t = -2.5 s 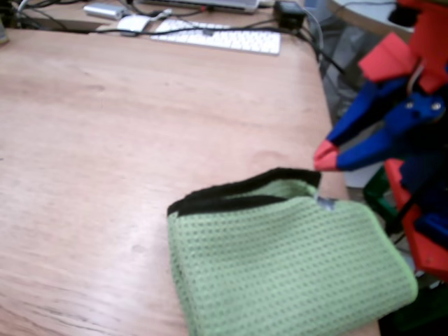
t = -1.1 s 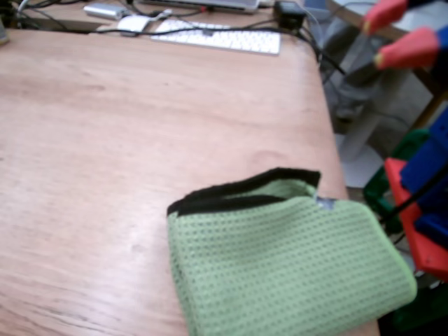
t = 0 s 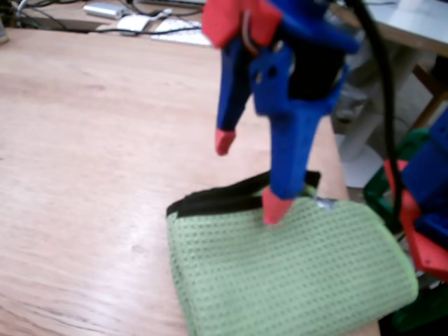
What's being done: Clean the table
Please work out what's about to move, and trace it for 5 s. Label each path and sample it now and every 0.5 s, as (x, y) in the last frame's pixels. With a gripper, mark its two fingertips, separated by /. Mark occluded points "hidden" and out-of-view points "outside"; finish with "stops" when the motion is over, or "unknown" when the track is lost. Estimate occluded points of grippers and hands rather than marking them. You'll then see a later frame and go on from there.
green cloth with black trim: (281, 260) (281, 194) (280, 127) (267, 86) (207, 149) (147, 212) (132, 210) (185, 113) (148, 66) (87, 31) (48, 8)
blue gripper with red fingertips: (221, 154)/(270, 223) (242, 122)/(274, 169) (263, 91)/(278, 115) (267, 76)/(270, 83) (208, 130)/(211, 138) (148, 184)/(152, 194) (134, 183)/(138, 193) (189, 101)/(192, 107) outside outside outside

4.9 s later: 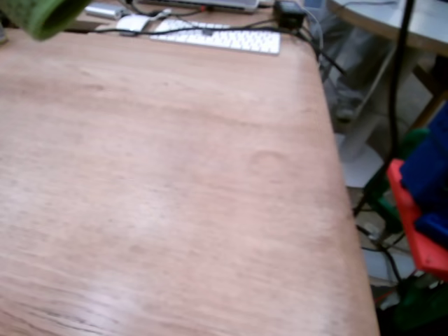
green cloth with black trim: (38, 3) (86, 28) (133, 52) (162, 59) (165, 37) (168, 16) (188, 46) (233, 153) (278, 260) (281, 266) (275, 251)
blue gripper with red fingertips: outside outside outside (168, 66)/(171, 71) outside outside outside outside (253, 230)/(262, 240) (248, 228)/(290, 270) (232, 136)/(267, 201)

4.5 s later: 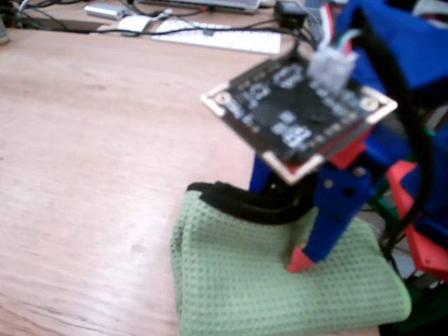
green cloth with black trim: (281, 266) (275, 251) stops
blue gripper with red fingertips: (248, 228)/(290, 270) (232, 136)/(267, 201) (258, 142)/(282, 186) (284, 148)/(297, 172) (311, 153)/(313, 157) stops

